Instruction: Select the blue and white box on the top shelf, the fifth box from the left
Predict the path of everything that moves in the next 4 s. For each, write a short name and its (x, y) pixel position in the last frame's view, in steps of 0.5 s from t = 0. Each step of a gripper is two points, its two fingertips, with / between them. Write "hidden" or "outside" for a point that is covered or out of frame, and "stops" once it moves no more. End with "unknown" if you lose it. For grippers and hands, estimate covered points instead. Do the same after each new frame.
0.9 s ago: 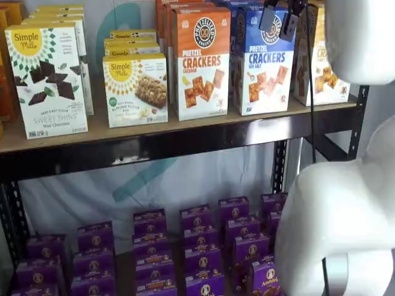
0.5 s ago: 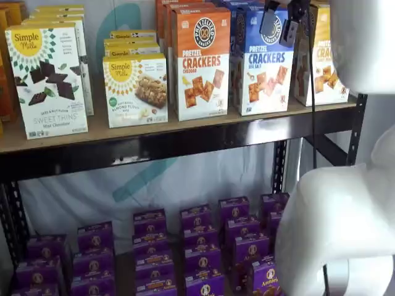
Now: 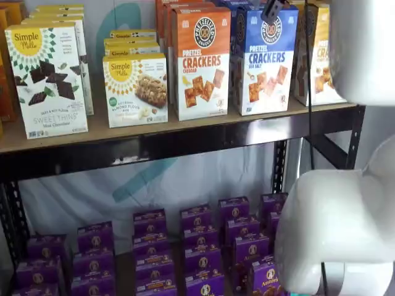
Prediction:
robot gripper: (264, 18)/(270, 24) (261, 11)/(267, 15) (267, 19)/(272, 23) (267, 26)/(272, 30) (270, 30)/(275, 34) (270, 35)/(274, 38) (268, 39)/(273, 42) stops

